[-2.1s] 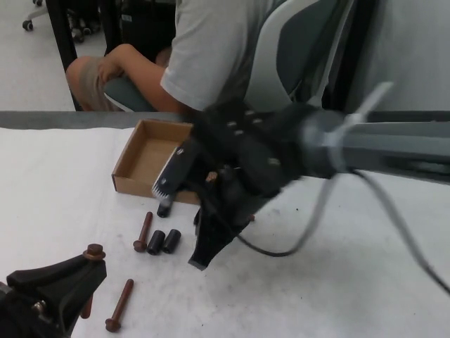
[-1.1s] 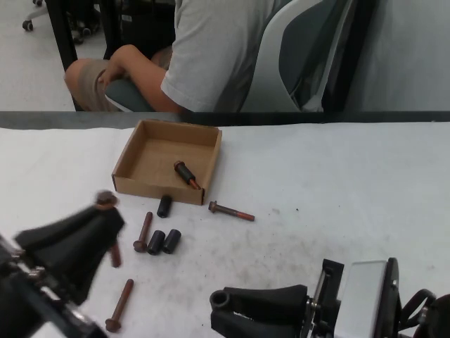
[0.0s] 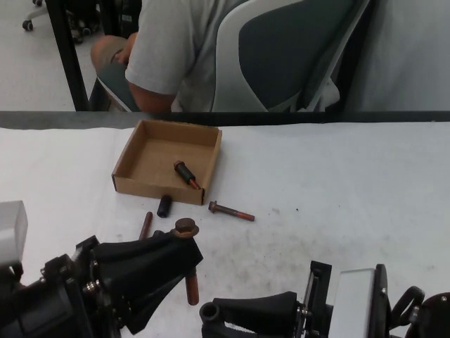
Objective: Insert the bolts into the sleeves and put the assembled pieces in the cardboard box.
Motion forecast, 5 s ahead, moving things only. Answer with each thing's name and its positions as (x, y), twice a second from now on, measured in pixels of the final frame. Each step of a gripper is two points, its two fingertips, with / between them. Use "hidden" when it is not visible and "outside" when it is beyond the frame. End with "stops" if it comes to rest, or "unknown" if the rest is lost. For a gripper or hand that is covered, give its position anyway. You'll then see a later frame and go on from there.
rusty flange bolt: (189, 261) (187, 256) (186, 253) (187, 254) (188, 258) (189, 259) (189, 257) (190, 258) (191, 260) (190, 257) (187, 252)
black sleeve: (210, 318) (202, 312) (194, 308) (191, 305) (193, 298) (195, 292) (196, 288) (195, 289) (192, 295) (189, 309) (188, 316)
right gripper: (214, 306)/(204, 331) (206, 299)/(196, 324) (199, 295)/(188, 321) (196, 292)/(184, 317) (198, 284)/(186, 309) (200, 279)/(188, 304) (201, 277)/(189, 302) (200, 277)/(188, 301) (195, 284)/(184, 307) (193, 297)/(181, 321) (192, 303)/(181, 327)

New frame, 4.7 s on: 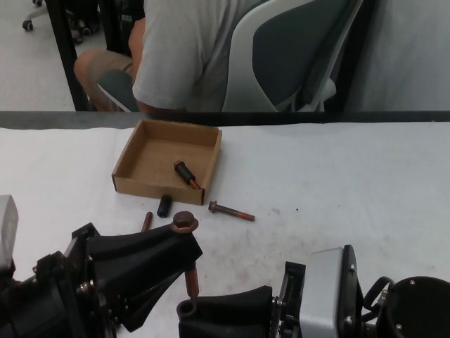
rusty flange bolt: (188, 254) (186, 251) (187, 253) (189, 256) (191, 258) (196, 266) (199, 275) (219, 233) (238, 191) (225, 162) (190, 147)
black sleeve: (188, 315) (188, 316) (191, 307) (194, 300) (196, 296) (198, 275) (199, 272) (218, 230) (238, 188) (224, 159) (187, 142)
left gripper: (188, 232)/(199, 248) (186, 229)/(196, 244) (187, 231)/(197, 246) (188, 234)/(199, 249) (190, 236)/(200, 251) (191, 244)/(202, 258) (187, 233)/(209, 270) (176, 226)/(191, 250) (165, 219)/(173, 230) (153, 210)/(158, 216) (143, 205)/(148, 211)
right gripper: (193, 303)/(181, 327) (192, 303)/(181, 327) (195, 295)/(184, 319) (198, 288)/(186, 312) (200, 284)/(188, 309) (203, 265)/(188, 290) (205, 254)/(195, 282) (217, 213)/(211, 235) (230, 173)/(226, 188) (214, 143)/(212, 155) (181, 124)/(178, 137)

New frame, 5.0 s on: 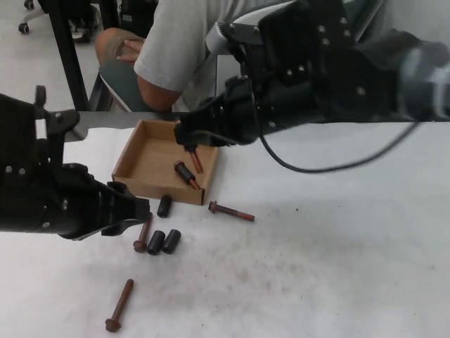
rusty flange bolt: (190, 147) (180, 134) (181, 137) (185, 146) (187, 151) (188, 156) (190, 161) stops
black sleeve: (187, 142) (179, 130) (180, 133) (184, 142) (185, 148) (187, 154) (188, 161) (188, 161) (188, 161) hidden hidden
bolt with black sleeve: (187, 175) (187, 175) (187, 175) (187, 175) (184, 179) (180, 183) (176, 187) stops
black sleeve: (156, 242) (156, 242) (156, 242) (156, 242) (152, 242) (148, 241) (144, 241) (134, 236) hidden hidden hidden
black sleeve: (172, 241) (172, 241) (172, 241) (172, 241) (178, 243) (185, 246) (192, 248) stops
rusty flange bolt: (144, 232) (144, 232) (144, 232) hidden hidden hidden (123, 226) stops
left gripper: (143, 205)/(148, 211) (152, 201)/(158, 208) (149, 216)/(160, 223) (142, 251)/(167, 252) (139, 247)/(163, 249) (137, 244)/(158, 246) (134, 241)/(154, 242) (125, 234)/(145, 236) (116, 214)/(131, 219) (113, 221)/(126, 227) (113, 236)/(123, 243)
right gripper: (181, 124)/(178, 137) (169, 108)/(169, 125) (171, 114)/(174, 131) (175, 123)/(179, 140) (174, 118)/(179, 142) (173, 113)/(179, 144) (172, 108)/(179, 146) (219, 126)/(219, 149) (220, 157)/(228, 182) (221, 176)/(227, 202) (225, 191)/(225, 216)

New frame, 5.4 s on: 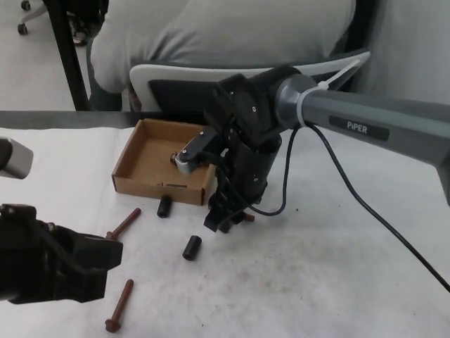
black sleeve: hidden hidden hidden (122, 249) (141, 263) (176, 268) (202, 251) (213, 239) (216, 241) (219, 245) (219, 246)
rusty flange bolt: (231, 211) (230, 214) (226, 188) (220, 143) (262, 123) (238, 178) (240, 176) (240, 175) (235, 184) (228, 192) (221, 197)
left gripper: (112, 248)/(120, 256) (112, 249)/(120, 257) (115, 245)/(126, 255) (119, 237)/(134, 251) (142, 249)/(155, 267) (177, 254)/(188, 274) (202, 235)/(215, 255) (213, 223)/(227, 243) (217, 224)/(230, 245) (218, 228)/(231, 249) (218, 230)/(231, 251)
right gripper: (228, 203)/(223, 228) (227, 207)/(222, 222) (218, 178)/(216, 190) (204, 127)/(207, 141) (248, 108)/(250, 120) (231, 162)/(226, 170) (234, 159)/(229, 168) (235, 159)/(229, 168) (229, 167)/(223, 176) (221, 175)/(216, 184) (214, 180)/(209, 190)

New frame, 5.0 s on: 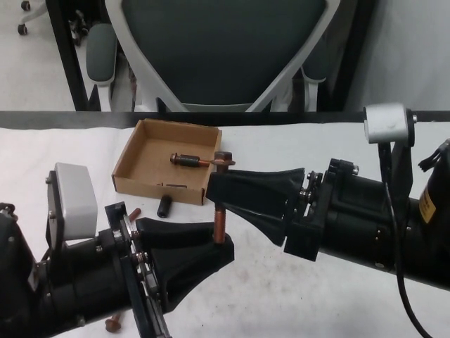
black sleeve: (219, 246) (221, 249) (217, 243) (221, 244) (222, 245) (225, 243) (231, 239) (226, 227) (224, 212) (186, 179) (164, 159)
rusty flange bolt: (221, 197) (232, 183) (230, 188) (229, 188) (229, 190) (229, 191) (230, 192) (231, 187) (229, 189) (186, 181) (161, 170)
left gripper: (218, 230)/(231, 251) (221, 232)/(233, 254) (217, 226)/(230, 247) (219, 226)/(233, 249) (221, 228)/(233, 251) (223, 227)/(237, 248) (227, 224)/(243, 244) (223, 213)/(241, 231) (220, 199)/(240, 217) (181, 167)/(200, 180) (162, 146)/(178, 155)
right gripper: (214, 180)/(209, 190) (225, 168)/(220, 177) (223, 172)/(218, 181) (222, 172)/(217, 181) (221, 174)/(217, 183) (221, 175)/(217, 184) (221, 176)/(217, 185) (225, 172)/(220, 181) (227, 174)/(222, 184) (217, 202)/(212, 213) (212, 240)/(210, 250)

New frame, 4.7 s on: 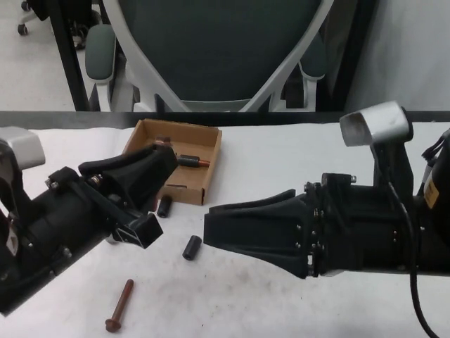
black sleeve: (161, 162) (166, 156) (162, 168) (153, 162) hidden (151, 151) (141, 151) (153, 159) (162, 161) stops
rusty flange bolt: (157, 175) (164, 168) (160, 173) (151, 165) (143, 128) (150, 156) (140, 154) (151, 165) (159, 167) stops
left gripper: (156, 149)/(174, 158) (165, 144)/(181, 152) (156, 154)/(172, 160) (146, 151)/(162, 155) (139, 118)/(155, 123) (143, 149)/(161, 151) (133, 146)/(151, 150) (115, 146)/(152, 141) (90, 103)/(116, 100) (101, 108)/(121, 117) (93, 169)/(108, 202)
right gripper: (210, 219)/(205, 230) (213, 254)/(213, 263) (219, 287)/(219, 293) (254, 258)/(257, 267) (194, 234)/(198, 244) (216, 227)/(223, 254) (198, 230)/(203, 249) (187, 259)/(217, 260) (170, 242)/(200, 244) (184, 244)/(212, 244) (184, 246)/(211, 248)

